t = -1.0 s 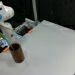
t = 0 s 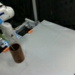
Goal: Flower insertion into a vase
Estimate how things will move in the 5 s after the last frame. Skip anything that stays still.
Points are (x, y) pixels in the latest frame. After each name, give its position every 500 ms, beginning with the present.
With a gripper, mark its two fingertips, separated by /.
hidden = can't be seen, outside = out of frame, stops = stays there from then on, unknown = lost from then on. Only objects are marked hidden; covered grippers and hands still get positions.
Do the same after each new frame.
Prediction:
red tulip: (4, 31) (4, 32) (5, 32) (5, 33) (5, 33) (5, 33) (6, 34) (6, 35) (8, 37) (9, 38) (10, 38)
gripper: outside outside outside outside outside outside outside/(0, 28) (2, 32)/(2, 31) (4, 36)/(5, 36) (7, 39)/(7, 38) (9, 40)/(10, 40)

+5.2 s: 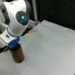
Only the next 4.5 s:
red tulip: (6, 39) (6, 39) (6, 39) (6, 39) (6, 39) (8, 38) (9, 37) stops
gripper: (9, 40)/(10, 40) (9, 40)/(10, 40) (9, 40)/(10, 40) (9, 40)/(10, 40) (10, 40)/(10, 40) (8, 43)/(14, 39) (7, 44)/(15, 38) (5, 37)/(15, 31) (11, 32)/(20, 26) (23, 32)/(31, 27)

